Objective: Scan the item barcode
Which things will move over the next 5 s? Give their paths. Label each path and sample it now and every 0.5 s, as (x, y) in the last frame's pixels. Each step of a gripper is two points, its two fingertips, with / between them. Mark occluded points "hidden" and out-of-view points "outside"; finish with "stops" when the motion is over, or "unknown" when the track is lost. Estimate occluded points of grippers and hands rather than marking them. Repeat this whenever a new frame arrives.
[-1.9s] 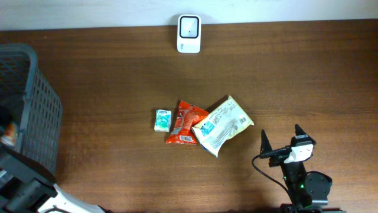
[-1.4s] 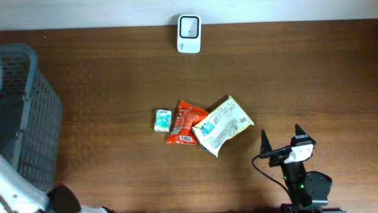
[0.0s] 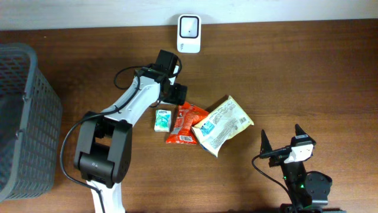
large pale yellow snack bag: (223, 125) (223, 125) (223, 125) (223, 125) (223, 125) (223, 125) (223, 125) (223, 125) (224, 125) (228, 122) (233, 118)
robot's left gripper: (157, 93)/(181, 97) (97, 42)/(132, 42) outside/(27, 48) stops
robot's right gripper: (264, 131)/(294, 126) (264, 131)/(294, 126) (264, 131)/(294, 126) (264, 131)/(294, 126) (264, 131)/(294, 126) (260, 131)/(289, 122) (235, 119)/(247, 114) (237, 129)/(252, 141) (218, 122)/(233, 135) (233, 117)/(233, 117) (225, 116)/(238, 110)

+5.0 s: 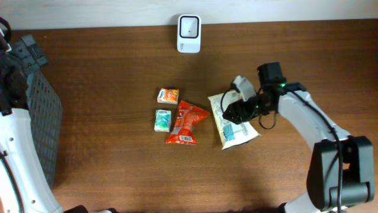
large pale yellow snack bag: (233, 118) (235, 118) (235, 118) (235, 118) (229, 118) (228, 118) (228, 117) (232, 110) (242, 104) (244, 103) (230, 105)
robot's right gripper: (225, 116)/(238, 110) (244, 111)/(262, 111) (236, 121)/(245, 123) (238, 119)/(243, 120) (234, 119)/(237, 119) (222, 101)/(234, 99) (201, 138)/(212, 136) (236, 132)/(250, 133) (253, 109)/(265, 110) (257, 102)/(274, 104) (240, 106)/(243, 106)

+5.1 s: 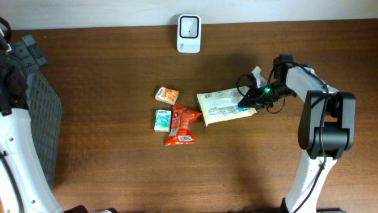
large pale yellow snack bag: (226, 106) (232, 101) (238, 86) (236, 80) (235, 77) (234, 73) (233, 70) (224, 57) (237, 72) (225, 87) (217, 92)
robot's right gripper: (240, 105)/(240, 106) (246, 97)/(246, 97) (248, 87)/(248, 87) (251, 82)/(251, 82) (254, 75)/(254, 75) (242, 67)/(242, 67) (231, 54)/(231, 54) (227, 44)/(227, 44) (238, 58)/(238, 58) (190, 94)/(209, 79) (216, 81)/(241, 94)

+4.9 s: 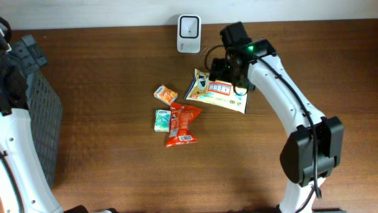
large pale yellow snack bag: (217, 93) (214, 88) (214, 86) (214, 87) (216, 88) (220, 86) (230, 89) (230, 89) (230, 89) (225, 74) (215, 60)
robot's right gripper: (214, 77)/(241, 84) (211, 81)/(226, 101) (214, 97)/(225, 103) (236, 87)/(253, 89) (231, 91)/(238, 91) (235, 94)/(235, 94) (252, 91)/(267, 93) (222, 81)/(238, 60) (222, 96)/(232, 75) (223, 90)/(226, 86) (199, 48)/(199, 47)

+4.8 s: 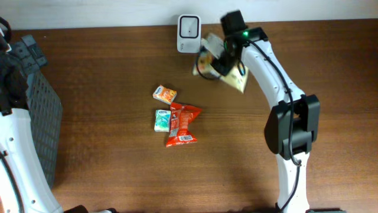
large pale yellow snack bag: (221, 65) (205, 52) (188, 38) (171, 25) (172, 22) (177, 24) (212, 44) (296, 95) (299, 117) stops
robot's right gripper: (214, 64)/(215, 63) (179, 14)/(179, 14) (174, 28)/(174, 28) (170, 19)/(170, 19) (170, 17)/(170, 17) (172, 23)/(172, 23) (205, 31)/(205, 31) (292, 89)/(292, 89) (287, 104)/(305, 112) (278, 61)/(301, 69) (190, 108)/(212, 104)

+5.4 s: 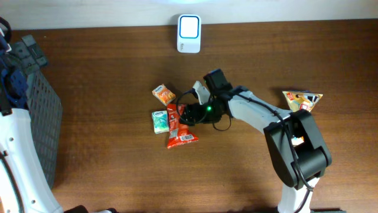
red snack bag: (181, 125) (182, 126) (210, 111) (219, 113) (217, 112) (213, 114) (203, 117) (187, 121) (192, 120) (206, 119) (218, 118)
robot's right gripper: (180, 122)/(196, 120) (182, 118)/(188, 118) (214, 101)/(214, 101) (235, 110)/(248, 114) (223, 127)/(232, 126) (199, 118)/(212, 114) (222, 111)/(240, 113) (202, 119)/(207, 121) (211, 115)/(211, 115) (238, 119)/(238, 119) (228, 96)/(240, 92)

